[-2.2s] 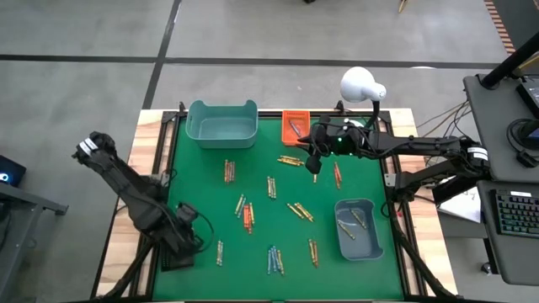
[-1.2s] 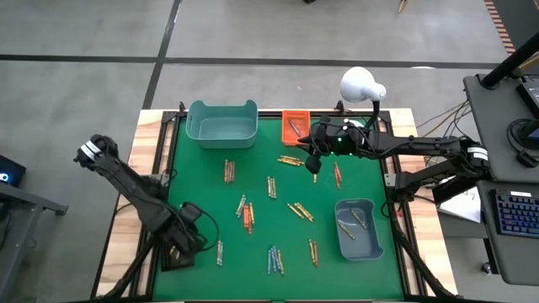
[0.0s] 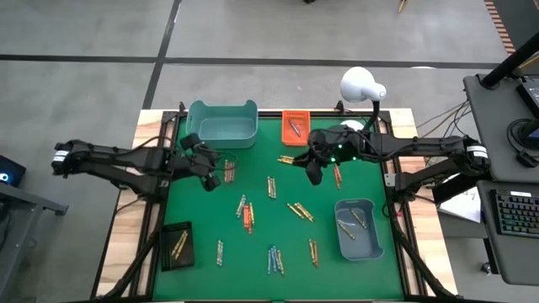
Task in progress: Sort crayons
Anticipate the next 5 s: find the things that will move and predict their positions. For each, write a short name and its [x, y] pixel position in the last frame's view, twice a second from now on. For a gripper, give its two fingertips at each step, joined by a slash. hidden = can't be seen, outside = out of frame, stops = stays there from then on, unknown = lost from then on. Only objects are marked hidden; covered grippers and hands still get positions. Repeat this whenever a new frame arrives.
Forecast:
robot's left gripper: [219, 155]/[220, 157] [224, 141]/[225, 143] [231, 149]/[231, 151] [231, 149]/[232, 151] [231, 148]/[232, 150] [233, 146]/[234, 148] [229, 137]/[230, 139] [222, 132]/[224, 133] [219, 130]/[221, 132] [214, 130]/[216, 132] [204, 125]/[205, 126]
robot's right gripper: [293, 162]/[294, 160] [302, 153]/[304, 151] [301, 167]/[303, 166] [303, 170]/[305, 168] [296, 166]/[298, 164] [289, 166]/[290, 164] [279, 172]/[281, 170] [277, 179]/[279, 177] [276, 179]/[279, 177] [272, 184]/[278, 179] [272, 184]/[278, 179]

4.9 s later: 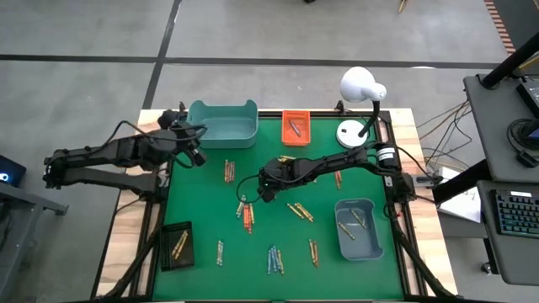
pale yellow crayon: hidden hidden hidden [275, 189] [277, 189] [278, 189] hidden [323, 197] [349, 212] hidden hidden
robot's left gripper: [205, 125]/[207, 127] [205, 126]/[206, 128] [205, 126]/[207, 128] [205, 126]/[207, 128] [206, 127]/[207, 128] [206, 127]/[208, 128] [209, 129]/[211, 131] [214, 131]/[216, 133] [218, 130]/[219, 132] stops
robot's right gripper: [271, 184]/[278, 179] [273, 182]/[279, 177] [276, 182]/[282, 177] [272, 182]/[278, 177] [274, 185]/[280, 180] [277, 183]/[277, 183] [285, 174]/[285, 173] [317, 193]/[317, 193] [349, 212]/[349, 212] [356, 216]/[357, 216] [348, 220]/[355, 217]

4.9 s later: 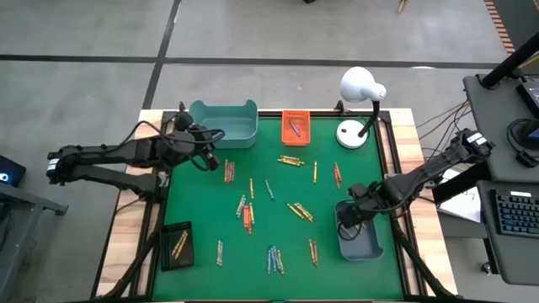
robot's left gripper: [220, 131]/[222, 133] [228, 140]/[229, 142] [232, 156]/[233, 158] [235, 167]/[236, 168] [234, 172]/[235, 173] [233, 168]/[235, 170] [232, 168]/[236, 171] [234, 166]/[239, 169] [233, 171]/[237, 175] [232, 171]/[236, 174] [234, 170]/[241, 175]
robot's right gripper: [351, 219]/[357, 217] [328, 194]/[332, 188] [306, 178]/[309, 171] [305, 164]/[309, 159] [304, 158]/[307, 152] [300, 159]/[303, 154] stops

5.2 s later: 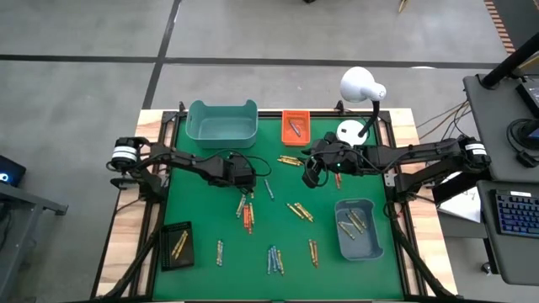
reddish-brown crayon: hidden hidden hidden hidden hidden hidden hidden hidden hidden [233, 143] [228, 121]
robot's left gripper: [232, 169]/[239, 175] [231, 168]/[238, 173] [233, 167]/[240, 172] [234, 166]/[241, 171] [234, 167]/[241, 172] [236, 169]/[243, 174] [239, 170]/[242, 172] [241, 171]/[241, 171] [243, 169]/[243, 169] [236, 147]/[236, 147] [224, 119]/[224, 119]

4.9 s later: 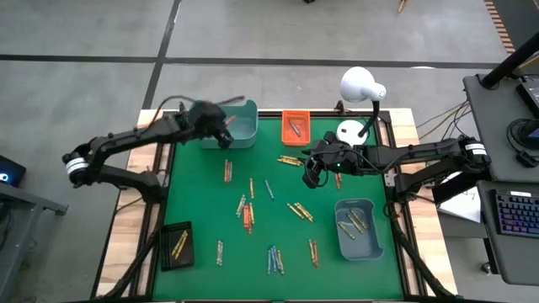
yellow crayon: hidden hidden hidden hidden hidden hidden [315, 172] [315, 172] [316, 172] [316, 172] [302, 167]
robot's left gripper: [225, 124]/[225, 124] [224, 121]/[224, 121] [225, 120]/[225, 121] [227, 114]/[228, 117] [235, 126]/[236, 128] [241, 146]/[242, 148] [243, 149]/[243, 151] [243, 149]/[244, 151] [245, 149]/[246, 152] [247, 149]/[248, 151] [252, 149]/[253, 151]
robot's right gripper: [298, 158]/[301, 153] [298, 158]/[301, 153] [299, 160]/[302, 154] [299, 160]/[302, 154] [295, 160]/[298, 155] [296, 158]/[299, 154] [293, 168]/[297, 164] [312, 175]/[317, 172] [313, 172]/[318, 169] [314, 175]/[317, 172] [313, 172]/[313, 172]

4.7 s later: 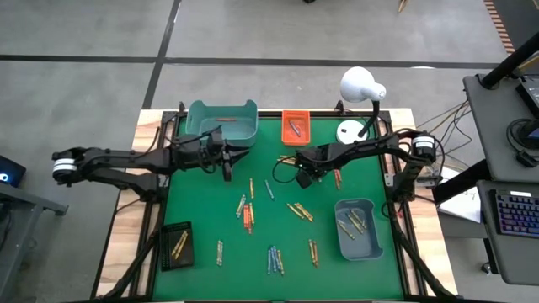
yellow crayon: [317, 173] [292, 164] [270, 157] [266, 159] [266, 160] [266, 161] [260, 165] [216, 199] hidden hidden [182, 250]
robot's left gripper: [249, 148]/[250, 151] [254, 149]/[255, 152] [261, 151]/[262, 158] [267, 155]/[267, 163] [267, 154]/[268, 162] [270, 156]/[270, 159] [267, 160]/[267, 161] [238, 193]/[238, 193] [185, 227]/[185, 227] [173, 230]/[176, 231] [186, 223]/[190, 225]
robot's right gripper: [314, 174]/[315, 174] [302, 171]/[302, 171] [269, 158]/[270, 158] [266, 160]/[266, 160] [265, 162]/[265, 162] [265, 162]/[265, 162] [268, 162]/[268, 162] [273, 164]/[273, 164] [274, 166]/[274, 166] stops

